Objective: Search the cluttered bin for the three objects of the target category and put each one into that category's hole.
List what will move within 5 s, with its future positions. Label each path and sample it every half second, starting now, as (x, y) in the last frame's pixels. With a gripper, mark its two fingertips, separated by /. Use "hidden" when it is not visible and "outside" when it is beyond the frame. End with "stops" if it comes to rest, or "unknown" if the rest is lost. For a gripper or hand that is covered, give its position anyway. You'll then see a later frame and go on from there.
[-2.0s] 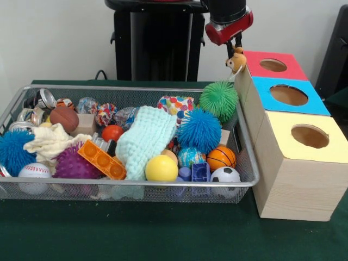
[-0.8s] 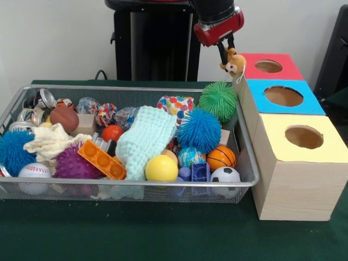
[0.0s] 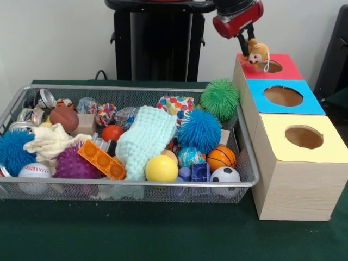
tan plush animal: (256, 52) (268, 56) (272, 62) (272, 64) (271, 64) (271, 63) (271, 64) (269, 62) (269, 62) (269, 63) (264, 65)
green spiky ball: (220, 99) (222, 94) (223, 91) (223, 91) (218, 107) (214, 122) stops
gripper: (251, 52)/(251, 52) (265, 54)/(264, 55) (267, 65)/(267, 65) (270, 69)/(262, 74) (270, 68)/(262, 74) (270, 67)/(261, 73) (264, 69)/(264, 69) (262, 65)/(262, 65) (270, 60)/(256, 67) (271, 58)/(257, 65) (277, 54)/(262, 62)

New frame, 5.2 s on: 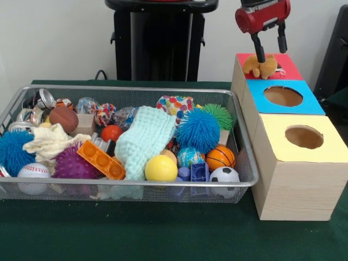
gripper: (280, 52)/(265, 60) (278, 51)/(266, 56) (255, 52)/(255, 52) (240, 50)/(240, 50) (249, 50)/(249, 50) (261, 53)/(261, 53) (257, 58)/(257, 58) (254, 59)/(254, 59) (254, 59)/(254, 59) (261, 69)/(261, 69) (261, 69)/(261, 69)

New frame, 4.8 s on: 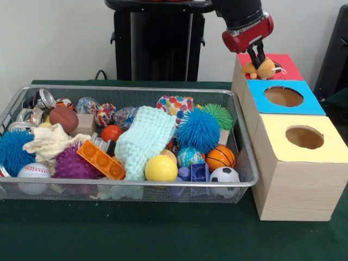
tan plush animal: (259, 69) (259, 69) (258, 68) (259, 64) (261, 62) (263, 61) hidden hidden hidden hidden hidden
gripper: (261, 69)/(261, 69) (261, 69)/(261, 69) (261, 68)/(261, 68) (261, 61)/(261, 61) (267, 57)/(267, 57) (271, 55)/(271, 55) (274, 53)/(274, 53) (283, 48)/(283, 48) (258, 69)/(258, 69) (223, 90)/(223, 90) (171, 91)/(171, 91)

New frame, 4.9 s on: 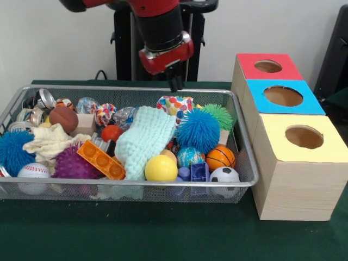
gripper: (176, 91)/(176, 91) (142, 96)/(142, 96) (129, 97)/(129, 97) (99, 88)/(99, 88) (74, 87)/(74, 87) (72, 88)/(72, 88) (72, 88)/(72, 88) (72, 91)/(72, 91) (74, 91)/(68, 94) (75, 91)/(59, 97) (68, 96)/(53, 103)

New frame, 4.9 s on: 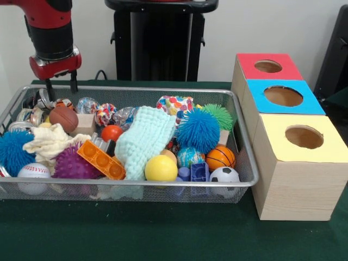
striped plush tiger: (64, 108) (64, 108) (64, 109) (64, 109) (64, 109) (65, 109) (66, 109) (68, 109) (72, 109) stops
crushed red soda can: (41, 100) (41, 100) (41, 101) (42, 102) (42, 102) (42, 102) (44, 103) (45, 104) stops
crushed clear plastic bottle: (88, 108) (88, 108) (88, 108) (88, 108) (88, 108) (88, 108) (90, 108) (95, 108) stops
colorful patterned cloth: (105, 115) (105, 115) (105, 115) (105, 115) (105, 115) (105, 115) (107, 115) (111, 115) stops
gripper: (70, 95)/(55, 101) (59, 102)/(43, 107) (60, 108)/(44, 114) (63, 109)/(47, 115) (63, 108)/(47, 115) (63, 109)/(47, 115) (68, 112)/(52, 118) (77, 113)/(61, 120) (75, 115)/(72, 116) (73, 114)/(72, 114) (73, 112)/(71, 113)

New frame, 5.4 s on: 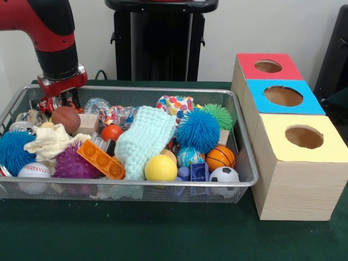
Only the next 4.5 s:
striped plush tiger: (72, 109) (73, 107) (84, 105) (118, 97) (126, 83) (113, 73) (128, 58) (189, 45) (249, 38) (262, 55)
crushed clear plastic bottle: (97, 108) (98, 108) (108, 109) (144, 102) (142, 101) (102, 111) stops
colorful patterned cloth: (113, 116) (113, 116) (120, 116) (146, 107) (150, 105) (126, 119) stops
crushed clear plastic bottle: (129, 117) (129, 117) (133, 117) hidden hidden (141, 111) stops
gripper: (72, 112)/(71, 113) (73, 112)/(71, 112) (84, 105)/(83, 106) (120, 96)/(119, 97) (126, 80)/(125, 81) (112, 69)/(111, 70) (126, 54)/(125, 54) (185, 37)/(183, 38) (250, 34)/(249, 35) (272, 51)/(271, 52)

